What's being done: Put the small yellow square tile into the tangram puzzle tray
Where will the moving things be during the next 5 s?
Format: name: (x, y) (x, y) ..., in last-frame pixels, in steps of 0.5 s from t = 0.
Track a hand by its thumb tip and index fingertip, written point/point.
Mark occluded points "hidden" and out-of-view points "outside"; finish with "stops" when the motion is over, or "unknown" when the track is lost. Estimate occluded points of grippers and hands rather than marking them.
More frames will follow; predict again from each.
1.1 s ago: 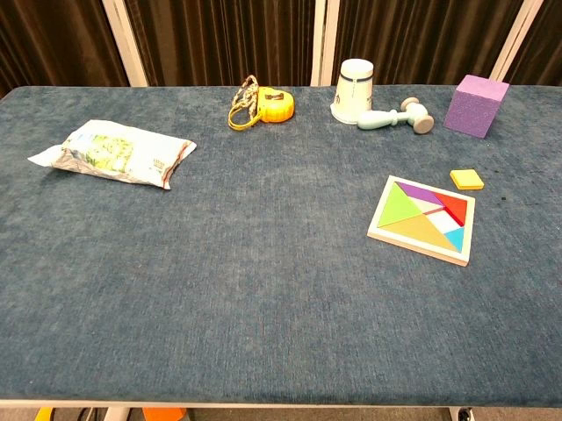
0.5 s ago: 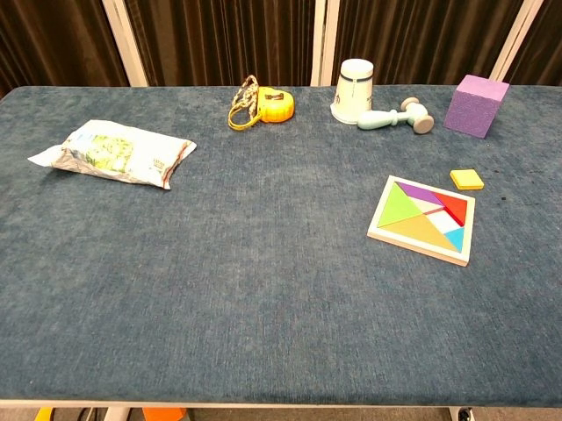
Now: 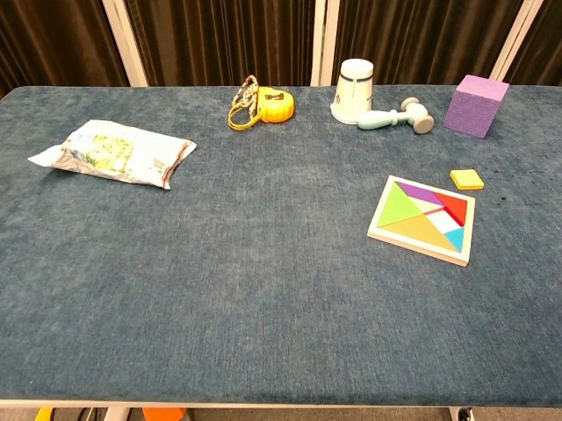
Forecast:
small yellow square tile: (467, 179) (467, 179) (467, 179) (467, 179) (468, 179) (470, 181) (474, 177) (464, 181) (449, 214) (440, 213) (439, 215)
five-fingered robot hand: outside (560, 171)/(541, 115) (508, 184)/(465, 128) (489, 189)/(450, 136) (483, 196)/(452, 156) (483, 196)/(462, 171) (486, 188)/(466, 165) (480, 191)/(454, 169) (466, 223)/(437, 201) (456, 222)/(428, 201) (455, 224)/(424, 197)

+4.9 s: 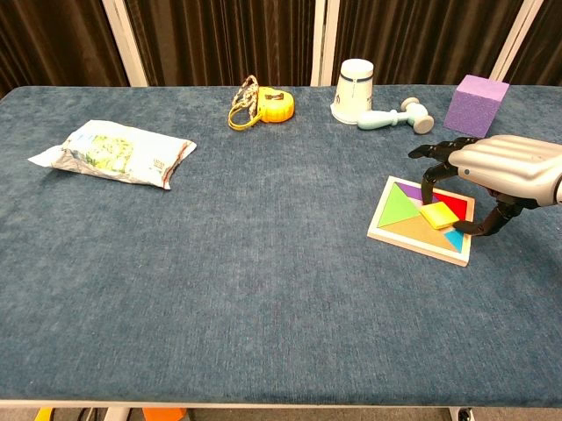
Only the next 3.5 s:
small yellow square tile: (439, 215) (439, 215) (439, 215) (439, 215) (443, 219) (449, 223) stops
five-fingered robot hand: (455, 225)/(427, 203) (457, 222)/(412, 176) (465, 219)/(414, 176) (475, 207)/(424, 192) (472, 210)/(428, 208) (472, 199)/(430, 204) (478, 213)/(433, 218) (560, 145)/(534, 89)

